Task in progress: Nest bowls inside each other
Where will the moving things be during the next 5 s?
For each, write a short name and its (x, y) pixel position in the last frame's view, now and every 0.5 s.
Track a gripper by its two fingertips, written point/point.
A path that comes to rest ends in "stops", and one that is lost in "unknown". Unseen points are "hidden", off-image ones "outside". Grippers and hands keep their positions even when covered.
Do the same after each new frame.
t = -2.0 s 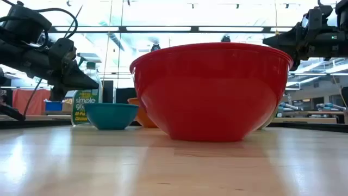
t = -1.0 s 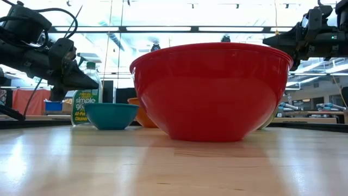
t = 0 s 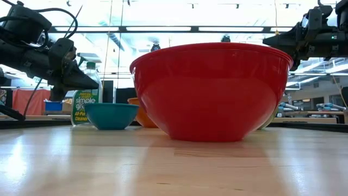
orange bowl: (161, 113) (161, 113) (161, 113) (161, 113) (161, 113) (161, 113) (161, 113) (161, 113) (162, 110) (163, 107) (165, 104)
teal bowl: (111, 116) (111, 116) (111, 116) (111, 116) (111, 116) (111, 116) (111, 116) (111, 116) (109, 116) (105, 116) (102, 115)
robot's left gripper: (97, 87)/(98, 86) (103, 69)/(103, 68) (104, 38)/(104, 36) outside (124, 0)/outside (110, 33)/(113, 27) (107, 39)/(112, 31) (107, 39)/(113, 32) (108, 39)/(113, 32) (108, 39)/(113, 31) (109, 37)/(115, 29)
robot's right gripper: (265, 38)/(264, 45) (265, 38)/(264, 45) (265, 38)/(264, 45) outside/(270, 10) (209, 2)/(212, 11) (181, 45)/(186, 50) (184, 83)/(193, 87) (184, 92)/(192, 95) (180, 103)/(188, 106) (179, 105)/(182, 106) (182, 96)/(183, 97)

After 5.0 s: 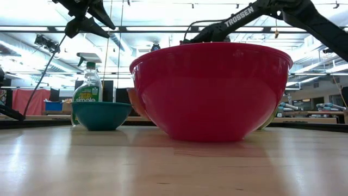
large red bowl: (211, 91) (211, 91) (211, 91) (213, 91) (217, 89) stops
orange bowl: (165, 104) (182, 74) (200, 44) (200, 40) hidden hidden hidden hidden hidden hidden hidden
robot's left gripper: (109, 37)/(115, 29) (110, 37)/(116, 25) (111, 36)/(117, 22) stops
robot's right gripper: (182, 96)/(183, 97) (181, 68)/(181, 69) (188, 52)/(188, 52) (185, 65)/(185, 66) (192, 76)/(191, 78) (195, 64)/(193, 70) (222, 66)/(224, 69) (268, 89)/(276, 89) (262, 108)/(273, 108) (266, 121)/(272, 121) (270, 104)/(270, 104)

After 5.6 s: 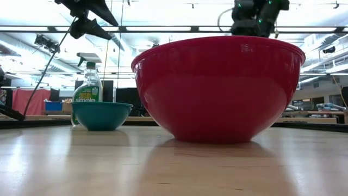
olive green bowl: hidden (219, 42) (206, 64) hidden hidden hidden hidden hidden hidden hidden hidden
teal bowl: (102, 115) (102, 115) (102, 115) (108, 115) (118, 114) stops
robot's left gripper: (112, 39)/(118, 26) (83, 73)/(90, 67) (66, 98)/(72, 95) (70, 110)/(82, 106) (75, 103)/(87, 96) (84, 94)/(95, 86) (84, 94)/(95, 86) (84, 94)/(95, 86) (84, 94)/(95, 85) (88, 92)/(102, 82) (90, 107)/(105, 100)
robot's right gripper: (245, 64)/(246, 64) (217, 59)/(217, 59) (214, 73)/(214, 76) (212, 61)/(217, 70) (223, 74)/(226, 78) (227, 58)/(231, 63) (228, 62)/(230, 65) (231, 72)/(234, 74) (235, 81)/(238, 82) (221, 60)/(225, 64) (212, 58)/(218, 63)

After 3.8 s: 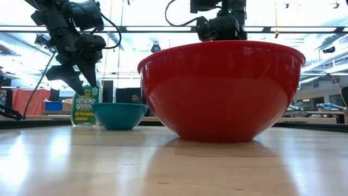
teal bowl: (120, 116) (120, 116) (120, 116) (120, 116) (152, 86) (184, 56) (210, 33) hidden hidden hidden hidden
robot's left gripper: (84, 94)/(95, 85) (84, 94)/(96, 85) (88, 95)/(102, 88) (93, 116)/(106, 112) (105, 110)/(105, 110) (147, 54)/(147, 54) (198, 62)/(199, 61) (203, 80)/(208, 78) (196, 67)/(209, 58) (169, 52)/(177, 50) (142, 59)/(146, 57)
robot's right gripper: (229, 68)/(232, 71) (227, 63)/(231, 66) (215, 59)/(221, 63) (211, 58)/(217, 63) (214, 56)/(220, 61) (241, 59)/(247, 62) (259, 51)/(265, 56) (254, 45)/(258, 51) (249, 42)/(253, 49) (220, 78)/(225, 82) (215, 103)/(223, 107)

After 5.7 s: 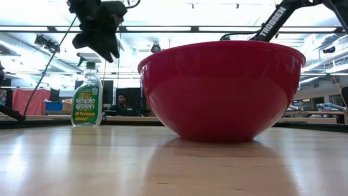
robot's left gripper: (112, 62)/(118, 58) (122, 55)/(128, 50) (126, 55)/(133, 51) (130, 53)/(137, 48) (131, 52)/(138, 45) (129, 48)/(133, 43) (134, 46)/(138, 42) (130, 46)/(134, 41) (112, 46)/(113, 43) (97, 59)/(97, 59) (94, 69)/(94, 69)
robot's right gripper: (213, 118)/(220, 121) (219, 102)/(219, 102) (220, 58)/(219, 59) (218, 84)/(218, 85) (219, 78)/(217, 81) (241, 68)/(239, 72) (223, 76)/(221, 78) (217, 59)/(217, 62) (243, 48)/(244, 55) (264, 64)/(266, 71) (272, 73)/(274, 81)

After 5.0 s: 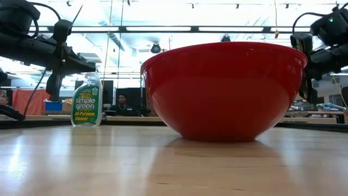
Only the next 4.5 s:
robot's right gripper: (272, 73)/(274, 81) (268, 67)/(270, 74) (270, 75)/(269, 75) stops

